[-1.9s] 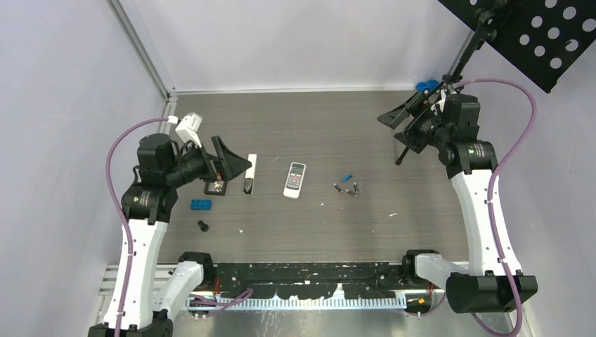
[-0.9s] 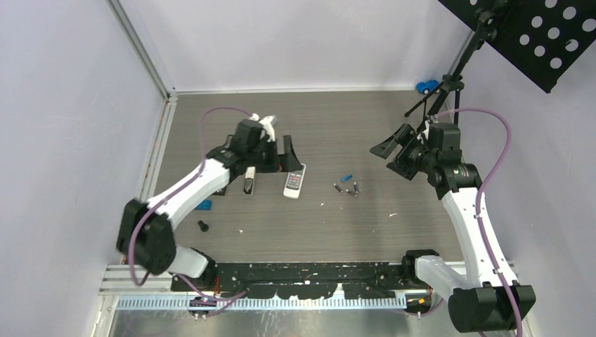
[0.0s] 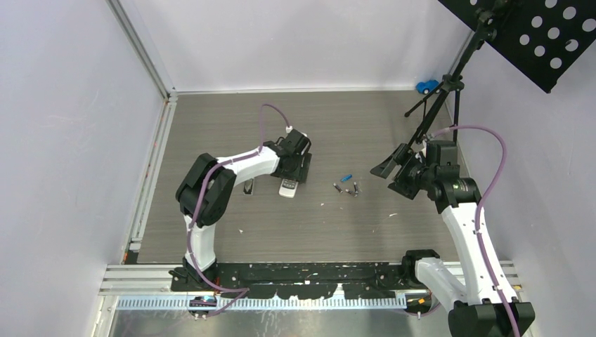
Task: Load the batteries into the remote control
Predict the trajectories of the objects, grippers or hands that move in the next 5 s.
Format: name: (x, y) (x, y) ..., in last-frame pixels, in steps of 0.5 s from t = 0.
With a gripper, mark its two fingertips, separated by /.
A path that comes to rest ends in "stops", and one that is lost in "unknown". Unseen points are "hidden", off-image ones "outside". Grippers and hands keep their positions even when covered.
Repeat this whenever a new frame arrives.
white remote control: (291, 180) (296, 183) (331, 158) (349, 142) (353, 135) (346, 138) (336, 146) (322, 155) (313, 151) (307, 142) (308, 131)
white battery cover: hidden hidden hidden hidden hidden hidden hidden (327, 169) (320, 166) (317, 157) (319, 147)
robot's left gripper: (283, 176)/(301, 180) (292, 180)/(304, 183) (329, 156)/(340, 157) (350, 142)/(356, 136) (355, 137)/(359, 129) (352, 138)/(357, 131) (330, 146)/(345, 141) (319, 153)/(323, 151) (316, 152)/(319, 150) (300, 130)/(302, 128) (303, 123)/(304, 121)
robot's right gripper: (373, 171)/(389, 185) (364, 174)/(379, 189) (362, 154)/(367, 169) (361, 149)/(359, 163) (347, 145)/(345, 160) (341, 149)/(341, 157) (327, 174)/(337, 173) (319, 183)/(333, 176) (315, 180)/(335, 171) (317, 156)/(329, 165) (315, 137)/(318, 145)

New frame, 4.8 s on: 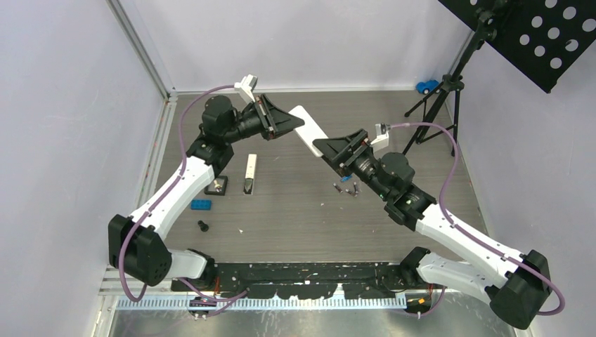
white remote control: (308, 131) (308, 131) (304, 126) (297, 114) (298, 117) (297, 121) (295, 124) (295, 131) (292, 140) (293, 152) (295, 157)
white battery cover: (319, 147) (319, 148) (317, 141) (313, 125) (313, 129) (311, 134) (309, 138) (306, 146) (325, 153) (360, 178) (374, 197)
robot's left gripper: (302, 123)/(304, 121) (302, 120)/(302, 117) (298, 122)/(297, 120) (286, 108)/(286, 105) (287, 112)/(287, 109) (288, 115)/(288, 112) (287, 116)/(288, 114) (287, 123)/(289, 121) (286, 133)/(288, 131) (285, 145)/(287, 143) (290, 150)/(292, 149)
robot's right gripper: (315, 141)/(320, 152) (315, 137)/(316, 139) (315, 140)/(315, 142) (327, 140)/(329, 148) (311, 134)/(316, 146) (314, 128)/(316, 134) (311, 135)/(313, 139) (310, 144)/(311, 147) (313, 149)/(314, 150) (372, 174)/(374, 175) (374, 195)/(376, 199)

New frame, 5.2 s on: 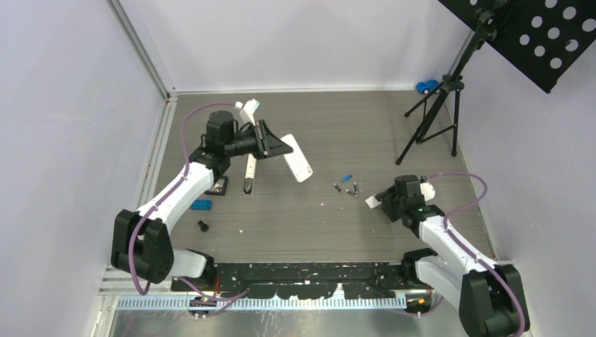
white remote control: (295, 157) (300, 151) (316, 147) (316, 144) (308, 145) (300, 153) (296, 158) (295, 158) (290, 155) (283, 156) (278, 155)
robot's left gripper: (290, 150)/(292, 149) (294, 144)/(295, 142) (310, 140)/(310, 137) (310, 136)/(310, 134) (301, 149)/(301, 142) (298, 160)/(298, 157) (295, 163)/(295, 161) (296, 165)/(296, 164) (294, 161)/(296, 160) (288, 163)/(290, 162) (283, 160)/(285, 160)
robot's right gripper: (377, 196)/(384, 208) (363, 169)/(371, 184) (320, 155)/(324, 164) (323, 147)/(323, 149) (312, 150)/(313, 151) (306, 156)/(307, 157) (302, 159)/(303, 159) (301, 162)/(302, 162) (321, 151)/(332, 156) (349, 178)/(359, 183) (335, 184)/(345, 185)

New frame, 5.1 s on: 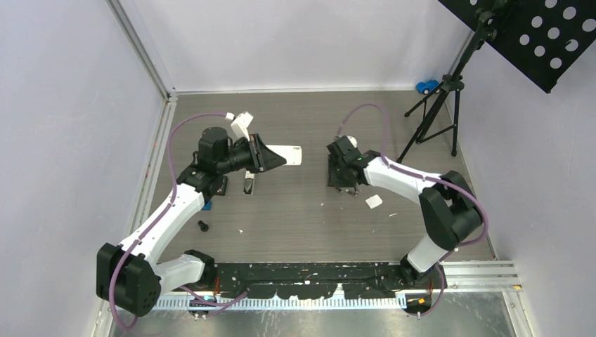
white remote control: (277, 155) (271, 156) (272, 158) (277, 151) (287, 140) (291, 140) stops
small black battery: (337, 187) (337, 187) (332, 190) (332, 182) (320, 152) (311, 140) (309, 139) (308, 138) (308, 136) stops
robot's left gripper: (282, 160)/(285, 160) (277, 162)/(280, 162) (277, 164)/(280, 164) (283, 155)/(285, 154) (291, 146)/(293, 145) (295, 145)/(295, 144) stops
robot's right gripper: (331, 184)/(340, 184) (329, 186)/(340, 183) (330, 189)/(333, 188) (334, 178)/(335, 178) (323, 146)/(324, 145) (311, 134)/(312, 134) (310, 134)/(311, 133) (309, 131)/(312, 131) (304, 134)/(310, 132) (310, 129)/(313, 128) (308, 127)/(315, 126)

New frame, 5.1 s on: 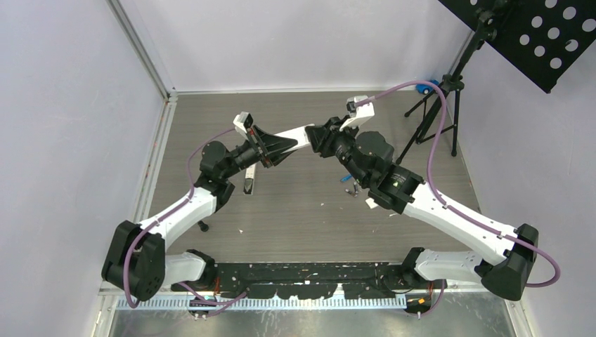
robot's right gripper: (308, 127)/(315, 126) (309, 126)/(324, 130) (305, 132)/(313, 147) (303, 126)/(310, 142) (302, 120)/(308, 136) (305, 124)/(307, 131) (304, 117)/(309, 132) (314, 124)/(316, 129) (314, 128)/(315, 130) (310, 124)/(312, 127) (310, 132)/(318, 140)

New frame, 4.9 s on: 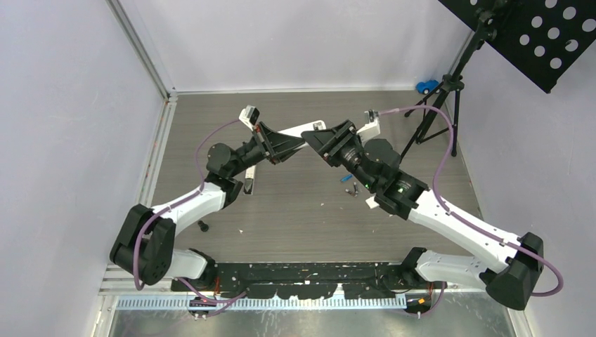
white remote control: (302, 135) (301, 137) (302, 137) (301, 137) (299, 135) (298, 132) (297, 128) (301, 131) (298, 144) (294, 160) (293, 167)
small black battery: (317, 129) (316, 133) (317, 133) (315, 133) (314, 131) (313, 126) (311, 121) (315, 125) (313, 141) (310, 160) (309, 167)
robot's left gripper: (304, 141)/(303, 139) (305, 142)/(304, 140) (305, 142)/(304, 140) (305, 142)/(304, 140) (304, 142)/(303, 140) (303, 140)/(302, 138) (304, 135)/(303, 133) (306, 137)/(305, 136) (302, 151)/(302, 151) (296, 167)/(297, 169) (295, 172)/(295, 173)
robot's right gripper: (304, 132)/(310, 138) (325, 134)/(331, 140) (323, 139)/(328, 144) (321, 133)/(326, 137) (319, 134)/(321, 136) (315, 132)/(317, 134) (313, 125)/(316, 128) (311, 129)/(316, 132) (314, 152)/(327, 156) (352, 153)/(365, 159) (353, 177)/(366, 182)

